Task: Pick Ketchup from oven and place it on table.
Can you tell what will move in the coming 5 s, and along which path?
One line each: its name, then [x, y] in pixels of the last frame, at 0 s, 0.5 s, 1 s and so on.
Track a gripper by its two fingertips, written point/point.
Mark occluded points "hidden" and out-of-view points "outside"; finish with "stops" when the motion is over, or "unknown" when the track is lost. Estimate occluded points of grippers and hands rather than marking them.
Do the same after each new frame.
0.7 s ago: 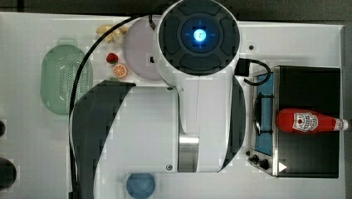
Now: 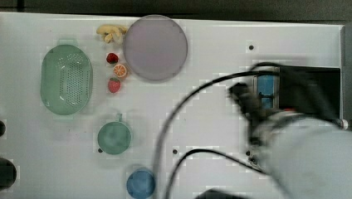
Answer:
red ketchup bottle: [310, 121] [310, 121] [310, 120] [310, 120] [310, 121] hidden hidden [173, 88] [199, 105] hidden hidden
gripper: [257, 138]/[233, 99] [326, 143]/[319, 108] [322, 145]/[322, 115] [314, 134]/[313, 105] [305, 134]/[305, 114] [285, 100]/[279, 78] [162, 83]/[145, 67] [181, 119]/[170, 106] [201, 120]/[192, 106] [199, 117]/[186, 98] [200, 92]/[183, 63]

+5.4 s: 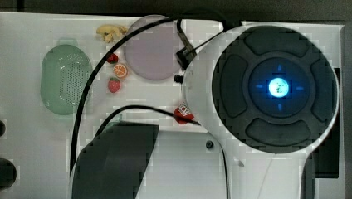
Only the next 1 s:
gripper: [214, 102]/[189, 63] [213, 115]/[192, 81] [211, 114]/[190, 81]

